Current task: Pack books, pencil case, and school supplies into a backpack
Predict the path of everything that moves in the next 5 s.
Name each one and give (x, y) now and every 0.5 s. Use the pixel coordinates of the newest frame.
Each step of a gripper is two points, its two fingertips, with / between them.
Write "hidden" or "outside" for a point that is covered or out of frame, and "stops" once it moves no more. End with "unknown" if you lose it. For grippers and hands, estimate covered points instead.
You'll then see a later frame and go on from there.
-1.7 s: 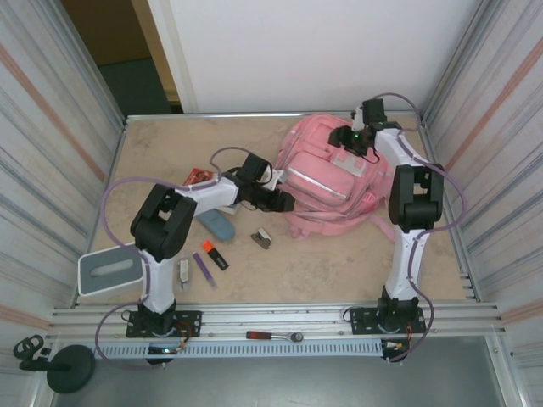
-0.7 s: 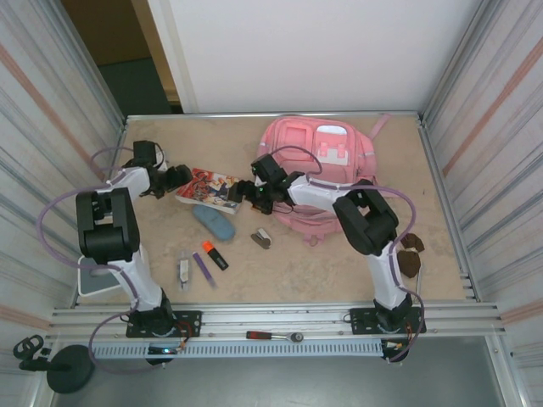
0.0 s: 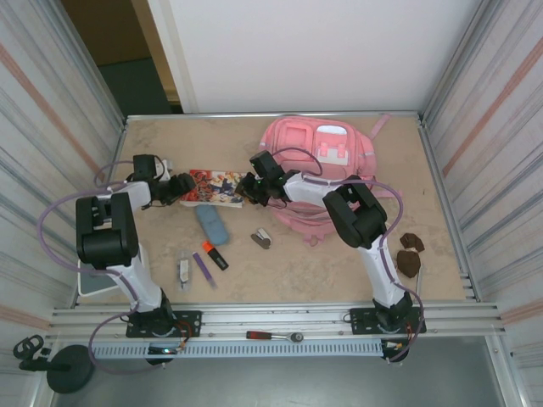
colorful comic book: (213, 188) (229, 170) (243, 163) (256, 163) (269, 163) (271, 165) (283, 176) (282, 218) (263, 225) (255, 233) (254, 233)
small gray stapler: (261, 238) (261, 238) (261, 238) (261, 238) (261, 238) (261, 238) (261, 238) (256, 250) (244, 277) stops
robot's left gripper: (183, 192)/(194, 184) (173, 176)/(188, 166) (189, 165)/(203, 158) (222, 138)/(235, 152) (245, 149)/(252, 167) (260, 164)/(261, 167) (264, 176)/(265, 181) (253, 167)/(255, 185) (242, 181)/(256, 187) (246, 221)/(256, 221) (248, 222)/(256, 222)
robot's right gripper: (236, 192)/(240, 195) (241, 169)/(243, 170) (262, 149)/(264, 150) (279, 150)/(280, 149) (290, 156)/(291, 154) (300, 157)/(309, 150) (294, 169)/(310, 142) (312, 153)/(312, 153) (304, 183)/(322, 179) (286, 233)/(303, 235) (275, 236)/(291, 239)

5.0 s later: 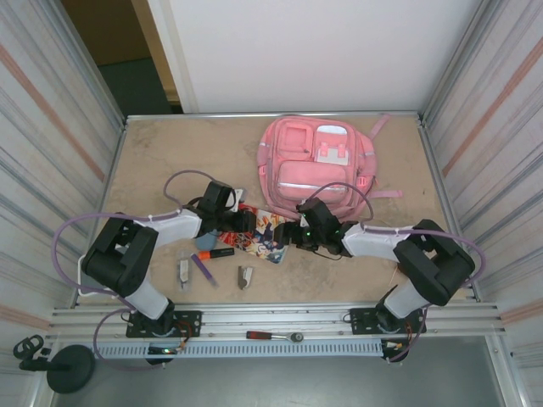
colorful comic book: (254, 233) (262, 223) (271, 200) (273, 173) (242, 172) (221, 179) (226, 184) (245, 194) (273, 191) (291, 175) (297, 168)
robot's left gripper: (248, 222)/(256, 222) (248, 220)/(259, 220) (226, 172)/(243, 176) (249, 161)/(254, 169) (234, 169)/(236, 169) (204, 180)/(207, 179) (206, 184)/(209, 183) (220, 194)/(222, 192) (251, 200)/(253, 197) (280, 170)/(281, 167) (293, 158)/(295, 155)
robot's right gripper: (275, 236)/(291, 239) (281, 231)/(283, 231) (310, 181)/(311, 181) (310, 174)/(311, 174) (320, 167)/(339, 165) (304, 208)/(320, 192) (305, 194)/(306, 193) (313, 147)/(314, 147) (303, 144)/(303, 144) (295, 142)/(295, 142) (292, 144)/(292, 144)

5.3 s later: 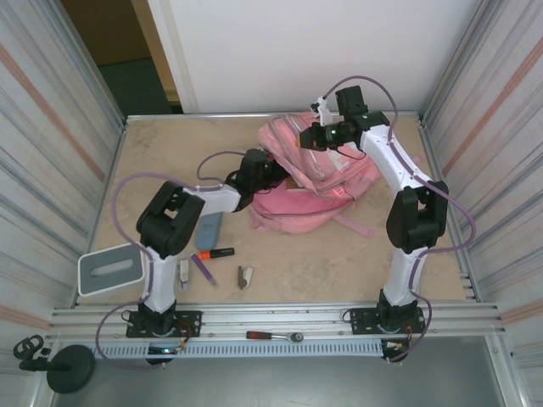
pink backpack: (313, 173) (313, 173) (312, 173) (312, 173) (312, 173) (308, 170) (288, 169) (280, 170) (279, 168) (282, 163) (285, 162)
robot's left gripper: (287, 169)/(296, 159) (236, 184)/(249, 175) (244, 198)/(260, 193) (255, 200)/(269, 196) (231, 180)/(250, 175) (262, 182)/(275, 179) (312, 223)/(324, 227) (230, 181)/(248, 178) (203, 188)/(219, 178) (222, 189)/(234, 184) (233, 192)/(243, 188)
robot's right gripper: (298, 142)/(298, 142) (301, 162)/(308, 163) (357, 178)/(372, 188) (354, 183)/(362, 190) (355, 177)/(368, 188) (343, 164)/(357, 174) (303, 135)/(318, 142) (308, 180)/(326, 183) (308, 202)/(320, 205) (318, 180)/(329, 184) (320, 177)/(332, 181)

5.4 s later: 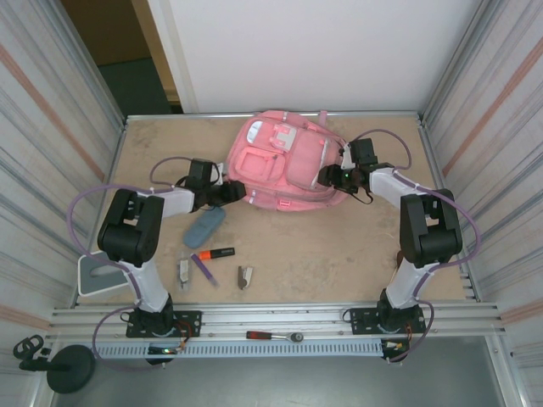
robot's left gripper: (235, 195)/(246, 191) (242, 192)/(244, 191) (248, 183)/(249, 182) (249, 182)/(250, 182) (249, 182)/(249, 181) (248, 181)/(249, 181) (248, 182)/(249, 181) (248, 183)/(248, 182) (246, 183)/(247, 182) stops
robot's right gripper: (320, 178)/(332, 182) (325, 175)/(342, 179) (297, 224)/(309, 222) (288, 224)/(300, 219) (280, 213)/(293, 207) (288, 204)/(295, 201) (287, 203)/(294, 200) (289, 201)/(291, 200) (300, 208)/(300, 208) (307, 213)/(307, 213) (303, 208)/(307, 207)

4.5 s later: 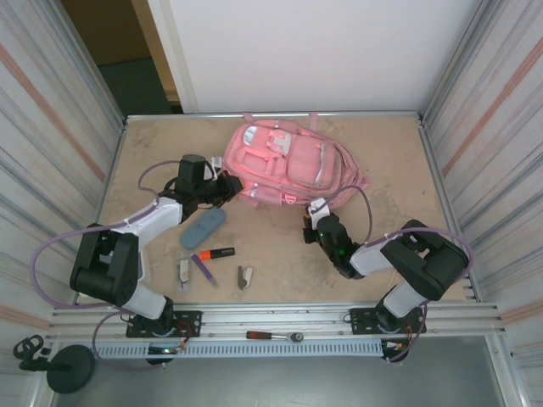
pink backpack: (291, 164) (291, 164) (288, 163) (283, 163) (280, 163) (280, 164) (281, 165) (278, 167) (273, 169) (270, 170) (266, 171)
robot's left gripper: (244, 185)/(244, 184) (243, 185)/(244, 184) (238, 184)/(239, 184) (223, 175)/(228, 171) (221, 169)/(238, 172) (285, 189)/(293, 205) (300, 197)/(301, 199) (284, 199)/(284, 200) (272, 191)/(276, 203) (284, 197)/(288, 214) (281, 203)/(281, 205)
robot's right gripper: (307, 213)/(307, 213) (303, 208)/(307, 207) (310, 208)/(310, 208) (319, 213)/(319, 213) (311, 209)/(311, 209) (309, 210)/(309, 210) (315, 210)/(315, 210) (325, 207)/(325, 207) (317, 210)/(317, 210) (303, 213)/(303, 213) (315, 208)/(315, 208)

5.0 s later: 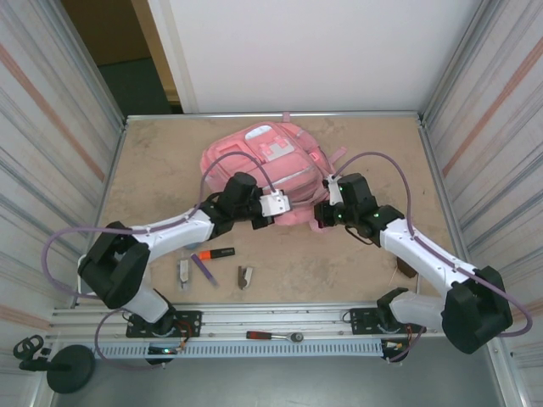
robot's left gripper: (281, 203)/(282, 205) (260, 194)/(265, 206) (281, 194)/(286, 209) (285, 206)/(288, 219) (285, 214)/(288, 225) (287, 219)/(287, 220) (287, 219)/(288, 220) (287, 219)/(288, 220) (280, 213)/(281, 214) (272, 203)/(276, 215) (293, 207)/(296, 217)
robot's right gripper: (315, 209)/(315, 209) (309, 204)/(309, 204) (302, 205)/(302, 205) (304, 211)/(304, 211) (305, 214)/(305, 214) (302, 217)/(304, 217) (301, 220)/(304, 220) (300, 221)/(303, 220) (307, 214)/(307, 214) stops

